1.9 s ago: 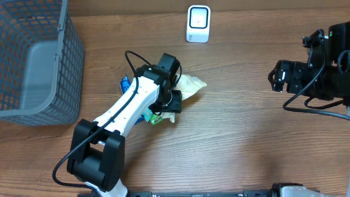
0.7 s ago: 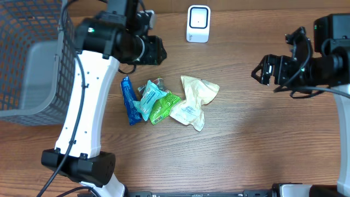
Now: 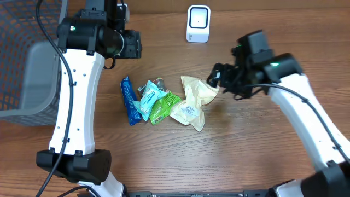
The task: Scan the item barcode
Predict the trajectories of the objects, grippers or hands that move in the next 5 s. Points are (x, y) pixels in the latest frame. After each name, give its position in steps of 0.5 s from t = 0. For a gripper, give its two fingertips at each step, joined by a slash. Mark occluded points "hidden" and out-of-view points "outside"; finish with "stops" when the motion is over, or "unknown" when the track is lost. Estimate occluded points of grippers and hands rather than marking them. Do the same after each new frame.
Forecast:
beige paper pouch: (194, 102) (194, 102) (194, 104) (194, 106) (191, 99) (187, 79) (189, 74) (193, 69) (202, 59) (213, 46) (217, 39)
robot's left gripper: (118, 49)/(139, 48) (122, 56)/(141, 55) (122, 56)/(141, 55) (122, 56)/(142, 55) (124, 56)/(143, 55) (127, 57)/(146, 56) (129, 59)/(147, 58) (130, 59)/(147, 58) stops
robot's right gripper: (207, 82)/(229, 89) (185, 99)/(206, 104) (184, 102)/(203, 107) (192, 107)/(193, 107) (187, 94)/(188, 95) (184, 81)/(184, 81) (185, 79)/(185, 80) (195, 74)/(194, 74) (210, 55)/(209, 56) (216, 46)/(216, 47) (217, 42)/(217, 43)

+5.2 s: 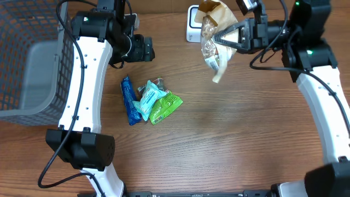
beige paper pouch: (217, 37) (218, 45) (208, 24) (205, 16) (205, 12) (205, 12) (205, 9) (205, 11) (216, 17) (247, 45) (282, 78)
robot's right gripper: (215, 39)/(214, 39) (217, 46)/(217, 46) (210, 29)/(211, 29) (206, 15)/(207, 15) (203, 21)/(203, 21) (204, 22)/(204, 22) (203, 17)/(204, 17) (204, 20)/(204, 20) (216, 14)/(217, 14) (282, 56)/(283, 56) (291, 79)/(292, 80)

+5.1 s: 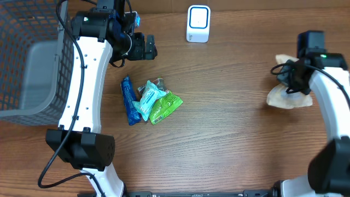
beige paper pouch: (289, 85) (281, 91) (275, 96) stops
teal packet: (149, 100) (149, 100) (149, 100) (149, 100) (149, 100) (149, 100) (149, 100) (148, 101) (147, 102) (147, 103) (147, 106)
robot's left gripper: (126, 56)/(154, 53) (126, 56)/(154, 53) (126, 56)/(154, 53) (126, 56)/(154, 53) (124, 58)/(145, 55) (77, 40)/(111, 30) (73, 41)/(108, 31) stops
robot's right gripper: (286, 84)/(287, 85) (277, 88)/(286, 92) (260, 80)/(270, 84) (241, 74)/(250, 79) (208, 80)/(218, 84) (169, 84)/(187, 87) (146, 90)/(166, 94) (145, 100)/(162, 104) (149, 101)/(158, 103) (164, 108)/(166, 108) (152, 97)/(162, 97)

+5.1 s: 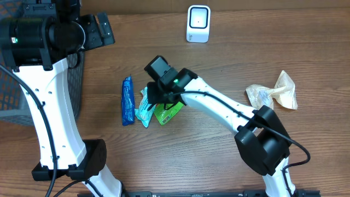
teal packet: (147, 107) (147, 107) (149, 105) (157, 99) (170, 91) (183, 82) (202, 85) (220, 90) (226, 107) stops
robot's right gripper: (149, 97)/(160, 97) (137, 110)/(154, 110) (150, 115)/(153, 114) (161, 95)/(163, 96) (170, 90)/(171, 92) (182, 88)/(183, 89) (235, 87)/(239, 87) (221, 102)/(226, 98) (209, 112)/(227, 101) (215, 88)/(239, 90) (219, 95)/(233, 100)

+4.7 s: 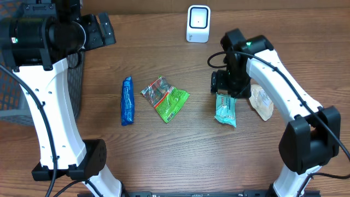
teal packet: (226, 109) (226, 109) (226, 109) (224, 113) (226, 112) (229, 110) (229, 110) (226, 112) (229, 112) (236, 114) (237, 114)
robot's right gripper: (212, 95)/(233, 98) (229, 99)/(240, 105) (229, 103)/(237, 107) (229, 107)/(230, 107) (234, 111)/(234, 111) (229, 108)/(231, 108) (239, 105)/(253, 111) (228, 111)/(235, 114) (232, 114)/(232, 114) (240, 108)/(240, 108) (243, 105)/(258, 114)

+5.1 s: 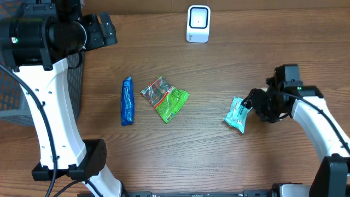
teal packet: (237, 114) (238, 117) (239, 120) (243, 115) (225, 108) (223, 110) (226, 112) stops
robot's left gripper: (78, 41)/(113, 31) (78, 41)/(113, 31) (78, 41)/(113, 31) (78, 42)/(113, 31) (84, 42)/(117, 31) (88, 42)/(120, 32) (112, 40)/(140, 36) (188, 65)/(209, 75) (218, 94)/(233, 110) (225, 98)/(237, 111) (227, 98)/(239, 111)
robot's right gripper: (241, 105)/(255, 113) (232, 112)/(239, 117) (240, 122)/(242, 123) (245, 111)/(247, 111) (232, 111)/(235, 110) (211, 117)/(228, 113) (230, 88)/(250, 95) (274, 80)/(289, 93) (285, 80)/(300, 94) stops

